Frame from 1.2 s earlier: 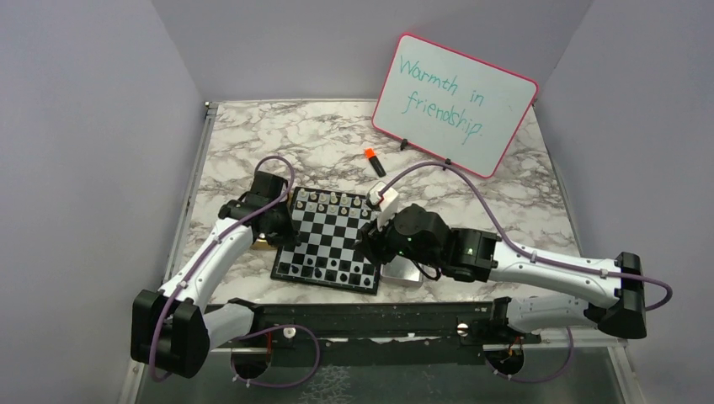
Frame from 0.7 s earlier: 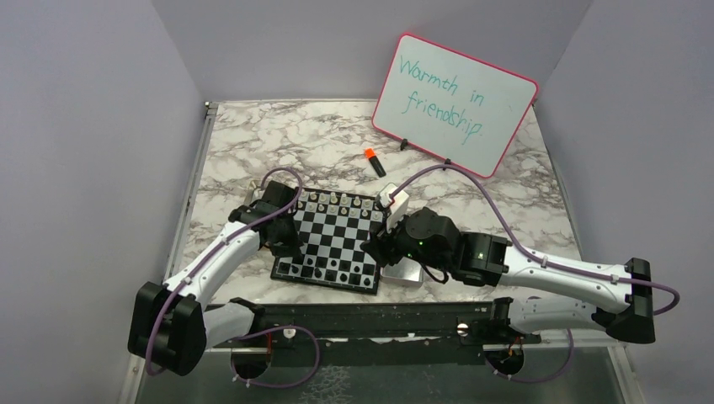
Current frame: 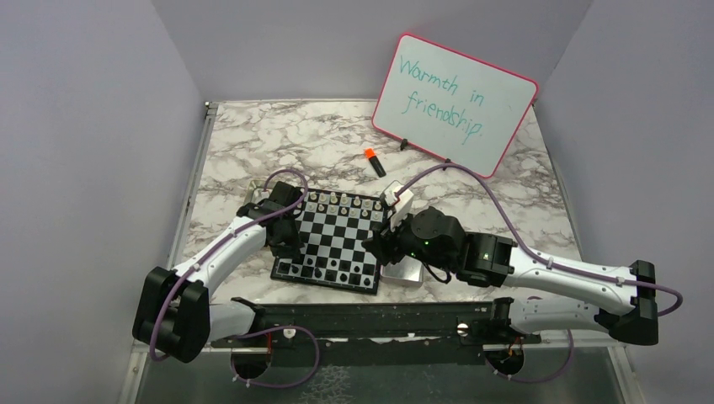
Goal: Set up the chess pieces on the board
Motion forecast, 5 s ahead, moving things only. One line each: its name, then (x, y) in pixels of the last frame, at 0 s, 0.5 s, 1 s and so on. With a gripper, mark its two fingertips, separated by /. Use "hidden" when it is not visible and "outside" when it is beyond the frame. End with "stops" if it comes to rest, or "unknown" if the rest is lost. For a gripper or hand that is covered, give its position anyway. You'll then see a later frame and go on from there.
robot's left gripper: (296, 255)/(297, 255) (296, 256)/(299, 256) (296, 257)/(300, 256) (297, 247)/(303, 246) (262, 203)/(270, 199) (266, 198)/(272, 195) (273, 203)/(278, 201) (276, 209)/(281, 207) (274, 210)/(278, 209) stops
robot's right gripper: (363, 242)/(373, 231) (363, 241)/(374, 230) (363, 241)/(373, 230) (362, 242)/(373, 230) (359, 241)/(370, 229) (369, 224)/(381, 214) (368, 222)/(381, 212) (363, 219)/(376, 209) (361, 218)/(374, 207) (361, 218)/(374, 207) (368, 220)/(381, 210)

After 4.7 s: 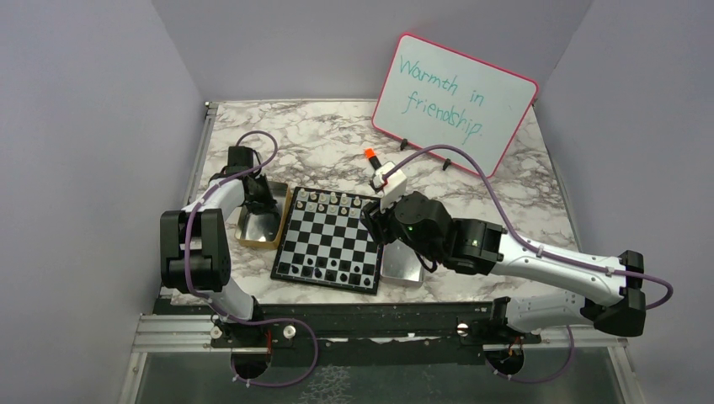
black chess pawn: hidden (273, 212) hidden hidden hidden hidden hidden hidden (287, 257) stops
robot's left gripper: (274, 210)/(276, 209) (273, 211)/(275, 210) (276, 197)/(277, 197) (288, 219)/(289, 219) (282, 238)/(283, 238) (283, 244)/(284, 244) (286, 248)/(288, 248) (288, 251)/(289, 251) (286, 253)/(288, 252) (283, 243)/(294, 240) (298, 194)/(328, 186)
robot's right gripper: (362, 217)/(375, 207) (370, 221)/(382, 211) (377, 223)/(390, 213) (390, 227)/(403, 217) (397, 231)/(410, 221) (401, 230)/(413, 221) (403, 228)/(415, 219) (406, 226)/(419, 217) (408, 226)/(420, 216) (406, 229)/(420, 219) (393, 236)/(423, 222)

